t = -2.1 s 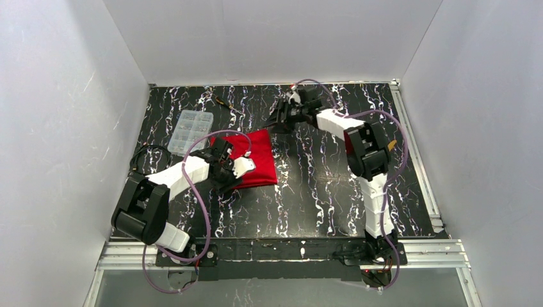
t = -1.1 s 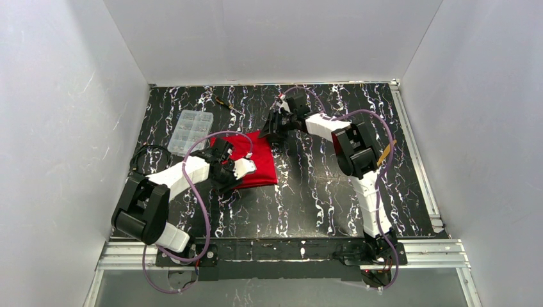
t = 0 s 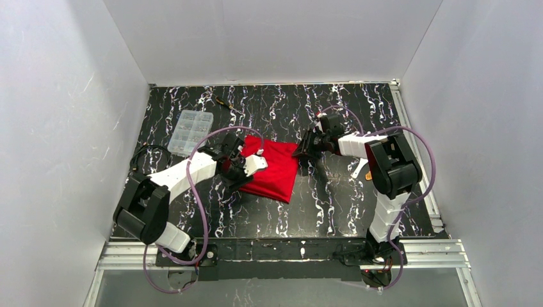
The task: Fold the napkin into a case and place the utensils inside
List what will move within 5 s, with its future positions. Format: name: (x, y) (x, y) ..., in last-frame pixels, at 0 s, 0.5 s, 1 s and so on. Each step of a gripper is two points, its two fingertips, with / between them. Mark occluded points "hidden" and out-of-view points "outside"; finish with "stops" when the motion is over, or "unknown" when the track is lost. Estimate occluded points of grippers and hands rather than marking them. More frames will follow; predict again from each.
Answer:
left gripper: (231, 188)/(237, 187) (228, 147)/(235, 146) (240, 145)/(246, 145) (240, 146)/(246, 146) (239, 148)/(245, 148) (239, 149)/(245, 149) (239, 146)/(245, 146) (237, 146)/(243, 146) (235, 148)/(241, 148) (236, 148)/(242, 148) (241, 155)/(247, 157)
right gripper: (293, 154)/(300, 157) (295, 145)/(305, 151) (298, 145)/(305, 150) (282, 154)/(293, 157) (277, 159)/(287, 163) (273, 162)/(283, 166) (271, 165)/(282, 168) stops

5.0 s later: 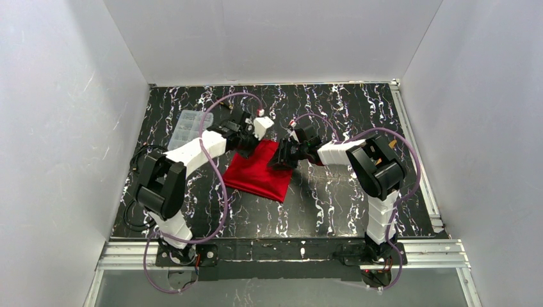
left gripper: (241, 156)/(247, 158) (245, 163)/(250, 165) (246, 167)/(251, 169) (243, 165)/(248, 167) (240, 163)/(245, 165) (237, 166)/(242, 168) (237, 169)/(242, 170) stops
right gripper: (269, 165)/(279, 170) (276, 163)/(285, 167) (279, 162)/(287, 166) (274, 163)/(283, 169) (269, 165)/(279, 172) (266, 169)/(277, 176) (266, 169)/(275, 176) (263, 167)/(271, 175) (265, 171)/(274, 179) (267, 172)/(276, 181) (265, 167)/(273, 175)

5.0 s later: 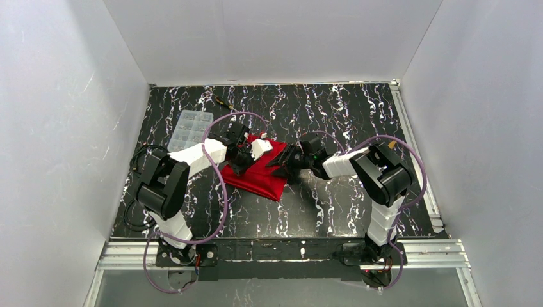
left gripper: (236, 173)/(241, 175) (236, 173)/(241, 175) (236, 173)/(241, 175) (236, 174)/(241, 176) (236, 175)/(241, 176) (235, 176)/(240, 177) (237, 162)/(243, 164) (231, 152)/(237, 153) stops
right gripper: (265, 166)/(272, 175) (265, 168)/(272, 176) (261, 170)/(266, 177) (259, 166)/(264, 174) (258, 166)/(263, 173) (257, 165)/(261, 173) (259, 170)/(262, 173) (261, 164)/(263, 166) (264, 149)/(272, 155) (264, 148)/(272, 154) (259, 151)/(268, 158)

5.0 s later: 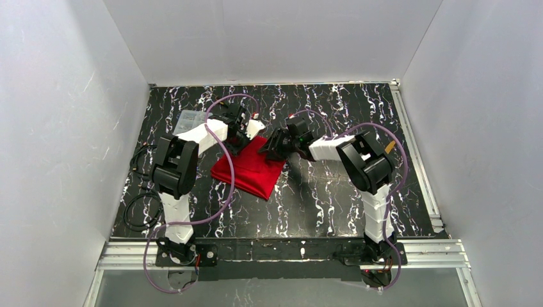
red cloth napkin: (250, 165) (248, 167) (249, 170) (254, 176) (256, 180) (262, 176) stops
left gripper: (232, 153)/(238, 154) (232, 153)/(238, 154) (232, 156)/(237, 158) (234, 166)/(239, 167) (235, 171)/(241, 172) stops
right gripper: (259, 152)/(267, 159) (255, 161)/(261, 166) (261, 160)/(268, 165) (272, 159)/(281, 165) (281, 169)/(290, 174) (286, 162)/(296, 166) (278, 177)/(289, 183) (272, 176)/(281, 183) (268, 176)/(276, 182) stops

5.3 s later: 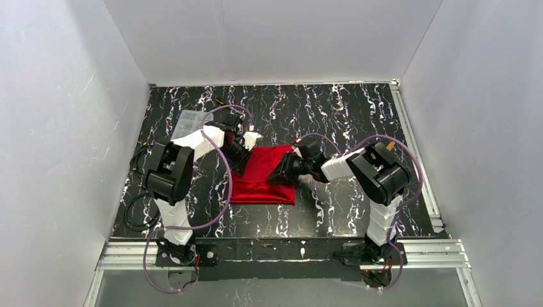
left gripper: (235, 173)/(241, 175) (235, 172)/(241, 173) (234, 165)/(241, 166) (233, 167)/(239, 170) (232, 181)/(238, 183) (232, 188)/(237, 191) (233, 182)/(239, 184) (235, 185)/(242, 187) (234, 195)/(240, 196) stops
right gripper: (267, 179)/(271, 182) (271, 176)/(274, 178) (276, 177)/(279, 180) (283, 185)/(286, 188) (286, 194)/(290, 196) (286, 198)/(294, 202) (286, 186)/(296, 190) (280, 164)/(286, 167) (272, 155)/(278, 159) (276, 158)/(281, 161) (278, 156)/(284, 161)

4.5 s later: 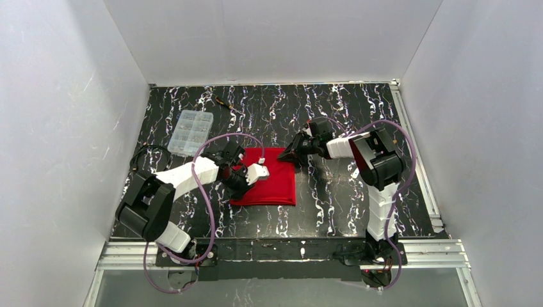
right gripper: (277, 159)/(282, 161) (278, 156)/(284, 161) (283, 157)/(291, 162) (289, 158)/(297, 163) (289, 170)/(298, 175) (288, 186)/(298, 191) (287, 196)/(297, 202) (283, 182)/(291, 187) (279, 168)/(286, 172) (275, 156)/(281, 159) (276, 159)/(282, 162)

